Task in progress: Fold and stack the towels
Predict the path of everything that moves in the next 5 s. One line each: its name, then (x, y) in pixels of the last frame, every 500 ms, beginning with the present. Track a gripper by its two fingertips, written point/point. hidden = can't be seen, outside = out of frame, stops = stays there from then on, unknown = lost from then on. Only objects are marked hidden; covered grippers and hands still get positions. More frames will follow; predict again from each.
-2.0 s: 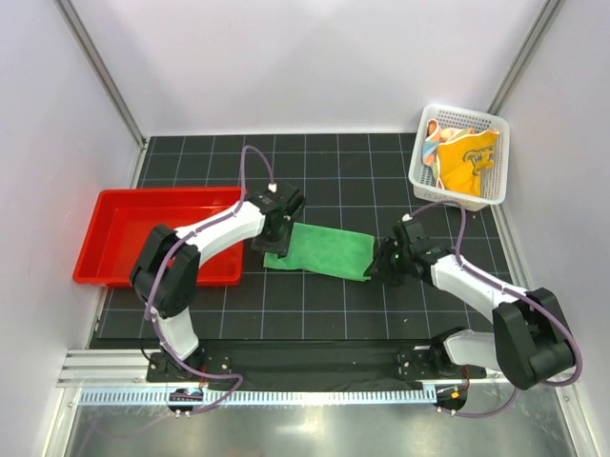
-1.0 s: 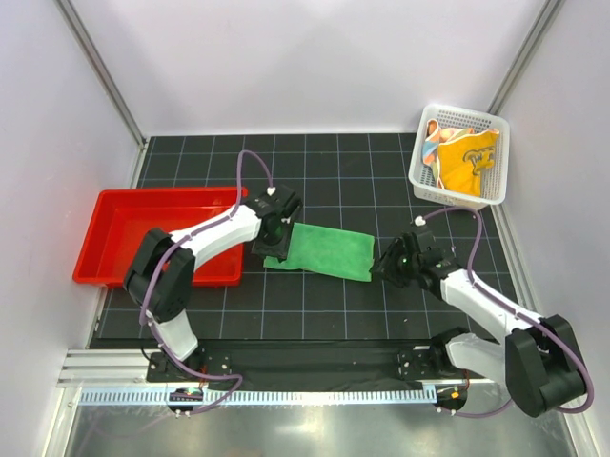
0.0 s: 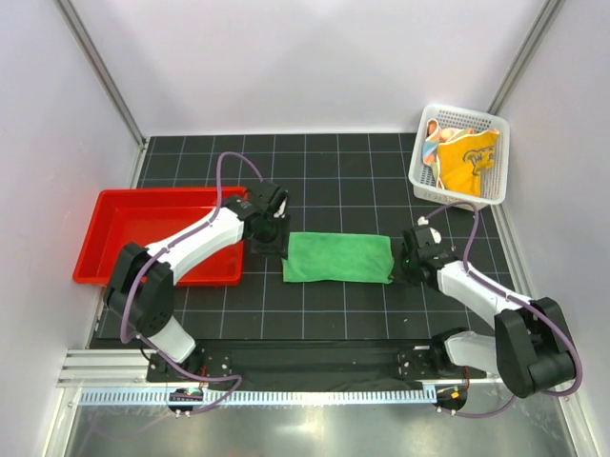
robot's left gripper: (273, 257)/(287, 258) (279, 281)/(294, 281) (285, 277)/(285, 277) (279, 275)/(284, 276) (275, 242)/(292, 243) (281, 252)/(297, 252) (281, 255)/(298, 255) (287, 255)/(303, 254) (294, 256)/(301, 255) (297, 256)/(297, 256) (290, 242)/(290, 242)
robot's right gripper: (390, 277)/(391, 277) (394, 277)/(394, 277) (394, 279)/(394, 280) (391, 280)/(393, 281) (386, 260)/(393, 263) (387, 268)/(392, 271) (391, 255)/(393, 256) (393, 252)/(396, 253) (392, 246)/(398, 248) (388, 229)/(415, 240) (389, 229)/(418, 240)

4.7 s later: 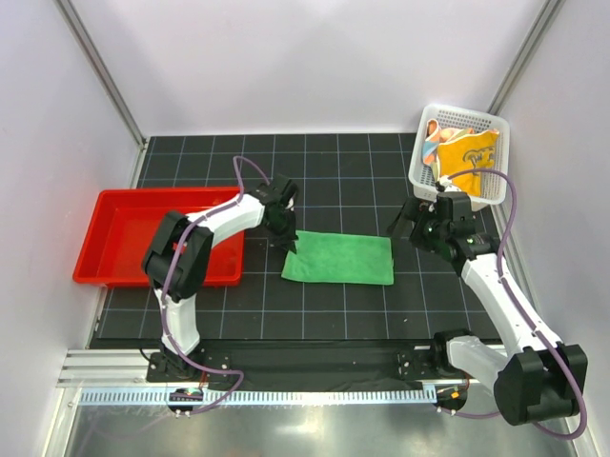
green towel: (338, 258) (319, 255) (283, 247) (228, 234) (208, 236) (192, 240) (176, 243) stops
robot's left gripper: (294, 252)/(294, 252) (280, 244)/(280, 244) (252, 229)/(252, 229) (186, 218)/(186, 218) (158, 226)/(158, 226) (143, 234)/(143, 234) (124, 230)/(135, 230) (159, 225)/(180, 216) (214, 239)/(230, 230) (216, 229)/(232, 220) (254, 200)/(283, 196)
robot's right gripper: (389, 229)/(417, 240) (390, 230)/(418, 240) (390, 230)/(418, 240) (391, 229)/(420, 240) (391, 229)/(420, 239) (389, 227)/(418, 236) (387, 226)/(415, 235) (388, 226)/(416, 236) (392, 222)/(412, 229) (392, 216)/(412, 223) (446, 149)/(474, 166)

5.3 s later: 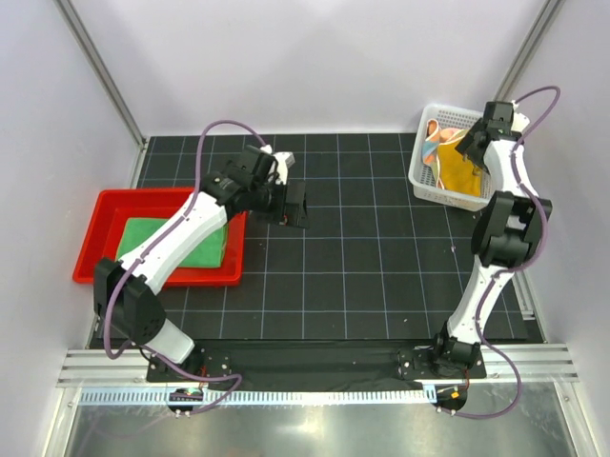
yellow and blue tiger towel: (465, 162) (464, 162) (477, 138) (384, 172) (349, 245) (351, 287) (351, 305) (350, 305) (360, 264) (365, 255) (367, 256)
robot's left gripper: (277, 221)/(307, 224) (274, 223)/(304, 227) (274, 225)/(304, 228) (251, 202)/(277, 193) (249, 217)/(274, 211) (269, 241)/(295, 239) (281, 267)/(310, 263) (294, 277)/(318, 267) (338, 227)/(338, 227) (327, 251)/(327, 251) (316, 268)/(316, 268)
robot's right gripper: (463, 152)/(486, 169) (467, 157)/(471, 161) (483, 123)/(485, 125) (408, 107)/(410, 108) (350, 256)/(362, 257) (349, 253)/(364, 253) (350, 298)/(363, 297) (348, 299)/(362, 299) (366, 259)/(368, 259) (357, 266)/(381, 264) (361, 242)/(376, 244)

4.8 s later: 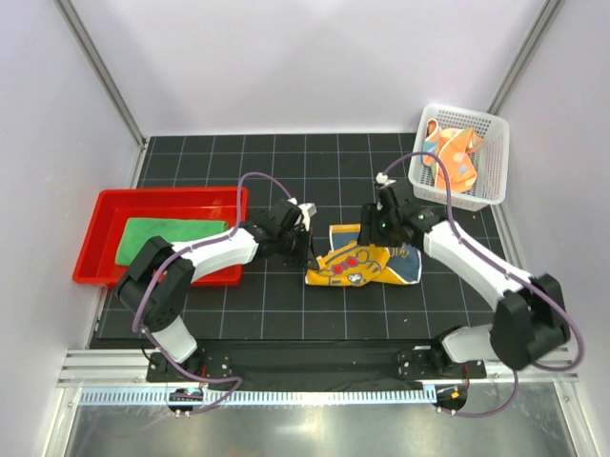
yellow and blue tiger towel: (367, 256) (367, 256) (367, 256) (366, 257) (366, 257) (366, 257) (361, 231) (355, 195) (353, 211) (336, 234) (316, 221)
robot's left gripper: (317, 267)/(317, 267) (316, 267)/(316, 267) (315, 266)/(318, 267) (315, 267)/(319, 267) (310, 269)/(318, 269) (306, 275)/(312, 275) (309, 267)/(309, 267) (296, 140)/(296, 140) (287, 172)/(287, 172) (294, 147)/(294, 147) (292, 147)/(292, 147)
robot's right gripper: (357, 242)/(375, 243) (365, 236)/(379, 239) (362, 241)/(368, 242) (364, 241)/(365, 242) (360, 238)/(367, 240) (360, 235)/(365, 237) (362, 228)/(362, 228) (410, 118)/(410, 118) (425, 165)/(426, 164) (383, 141)/(383, 141) (365, 155)/(365, 155)

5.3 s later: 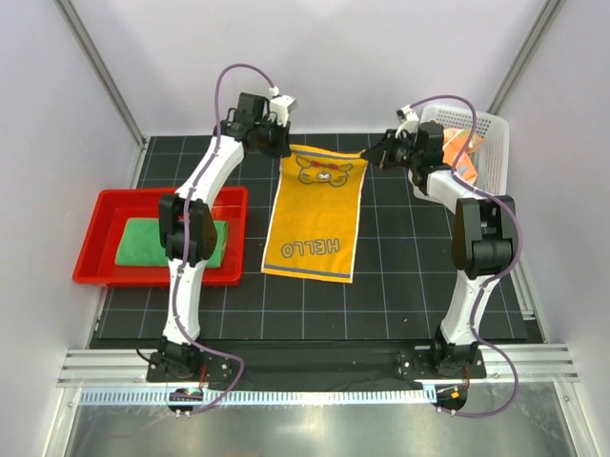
yellow and blue tiger towel: (315, 215) (313, 227) (312, 239) (311, 240) (311, 241) (311, 241) (311, 241) (313, 242) (326, 248) stops
robot's left gripper: (289, 154)/(289, 154) (281, 178)/(281, 178) (275, 211)/(275, 211) (277, 235)/(277, 235) (269, 239)/(276, 243) (275, 238)/(284, 241) (269, 242)/(280, 243) (270, 235)/(282, 236) (278, 266)/(288, 266) (279, 280)/(287, 278) (278, 282)/(286, 280)
robot's right gripper: (362, 156)/(362, 156) (355, 186)/(355, 186) (351, 221)/(351, 221) (350, 239)/(350, 239) (347, 255)/(351, 254) (351, 263)/(358, 264) (346, 263)/(357, 266) (356, 266)/(356, 267) (368, 269)/(374, 271) (366, 281)/(371, 283) (369, 285)/(373, 286)

